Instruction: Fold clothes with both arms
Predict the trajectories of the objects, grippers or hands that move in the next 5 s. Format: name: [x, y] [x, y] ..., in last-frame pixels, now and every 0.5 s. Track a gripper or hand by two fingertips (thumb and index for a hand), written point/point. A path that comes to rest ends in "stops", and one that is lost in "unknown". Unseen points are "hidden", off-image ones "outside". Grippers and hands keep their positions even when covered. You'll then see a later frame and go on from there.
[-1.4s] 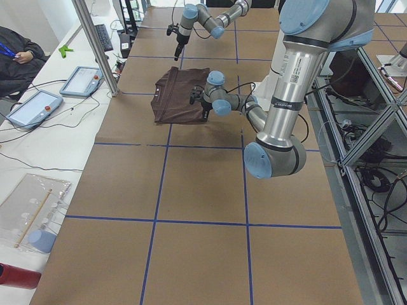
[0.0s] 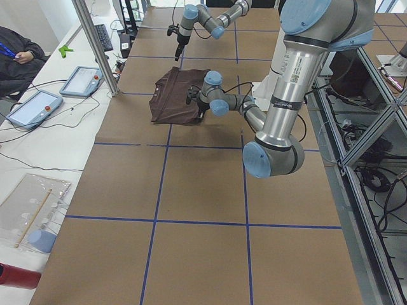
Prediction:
dark brown T-shirt: [179, 97] [171, 103] [164, 109] [158, 113] stops
robot's left gripper: [197, 119]/[197, 119] [167, 128]/[167, 128] [135, 130]/[135, 130] [125, 138]/[128, 133] [136, 140]/[144, 128] [137, 141]/[146, 129] [138, 142]/[146, 131] stops
robot's right gripper: [177, 60]/[180, 53] [177, 60]/[180, 53] [178, 59]/[181, 52] [181, 63]/[184, 57] [172, 77]/[176, 72] [171, 88]/[174, 84] [171, 89]/[173, 85] stops

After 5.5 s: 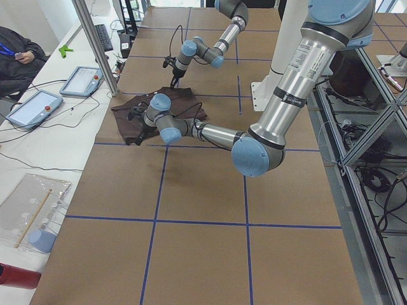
dark brown T-shirt: [158, 114] [175, 98] [181, 93] [186, 90] [189, 88] stops
seated person's hand: [17, 55]/[15, 60] [36, 60]/[37, 66] [34, 59]/[33, 65] [30, 57]/[27, 63] [28, 57]/[22, 63] [33, 67]/[31, 73] [35, 69]/[33, 75] stops
robot's right gripper: [172, 87]/[172, 87] [191, 77]/[191, 77] [210, 70]/[210, 70] [214, 70]/[214, 66] [224, 77]/[222, 67] [224, 79]/[221, 73] [223, 78]/[222, 75] [223, 79]/[222, 76] stops

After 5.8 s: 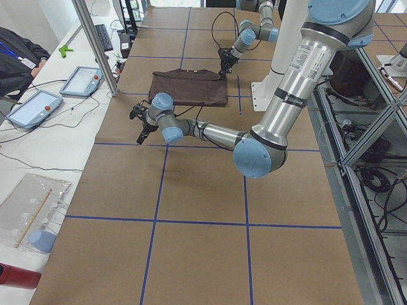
robot's left gripper: [140, 143]/[148, 131] [140, 143]/[148, 131] [140, 143]/[148, 131] [140, 141]/[149, 129] [147, 131]/[155, 118] [172, 116]/[177, 102] [206, 106]/[205, 92] [220, 106]/[219, 98] [224, 107]/[223, 100] stops
robot's right gripper: [220, 73]/[220, 73] [222, 71]/[222, 71] [227, 71]/[227, 71] [229, 71]/[228, 67] [229, 62]/[227, 54] [227, 60]/[227, 55] [226, 56]/[228, 55] stops

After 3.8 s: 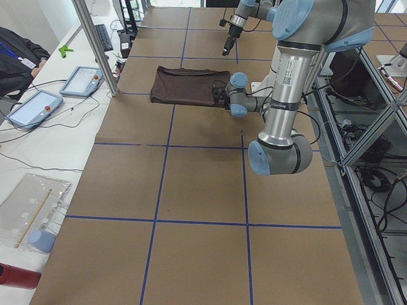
robot's left gripper: [224, 107]/[223, 100] [225, 107]/[224, 100] [226, 106]/[225, 99] [225, 105]/[225, 103] [225, 101]/[225, 100] stops
robot's right gripper: [224, 55]/[226, 54] [223, 55]/[226, 54] [223, 56]/[226, 55] [223, 56]/[226, 55] [220, 62]/[225, 60] [219, 69]/[225, 66] [220, 74]/[226, 69] [221, 76]/[227, 71] [221, 77]/[228, 72] [221, 78]/[227, 74] [221, 78]/[225, 76]

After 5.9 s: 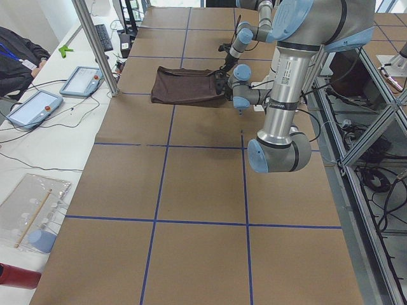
dark brown T-shirt: [191, 86] [194, 87] [204, 91] [207, 94] [204, 96] stops
robot's left gripper: [226, 95]/[225, 95] [231, 83]/[231, 83] [240, 72]/[240, 71] [220, 80]/[220, 80] [206, 92]/[206, 91] [203, 97]/[203, 97] [201, 101]/[201, 99] [193, 105]/[194, 95] [194, 109]/[195, 97] [205, 111]/[205, 100] [209, 110]/[209, 105]
robot's right gripper: [221, 76]/[222, 76] [225, 67]/[225, 67] [230, 58]/[231, 58] [216, 65]/[217, 64] [202, 70]/[203, 70] [196, 76]/[197, 76] [192, 79]/[195, 77] [190, 78]/[197, 73] [194, 79]/[199, 73] stops

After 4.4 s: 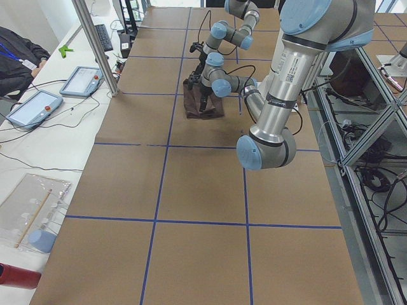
robot's left gripper: [203, 111]/[204, 100] [209, 110]/[209, 104] [209, 109]/[209, 107] [210, 112]/[210, 106] [212, 113]/[211, 108] [214, 111]/[214, 108] [214, 108]/[214, 108] [199, 108]/[199, 108] [185, 113]/[185, 113] [176, 117]/[178, 109] [175, 118]/[180, 107]
robot's right gripper: [195, 79]/[200, 73] [195, 79]/[200, 73] [195, 79]/[200, 73] [195, 79]/[200, 73] [195, 79]/[200, 72] [195, 78]/[200, 72] [195, 78]/[200, 72] [195, 78]/[200, 72] [196, 79]/[200, 72] [198, 82]/[202, 75] [205, 88]/[206, 81]

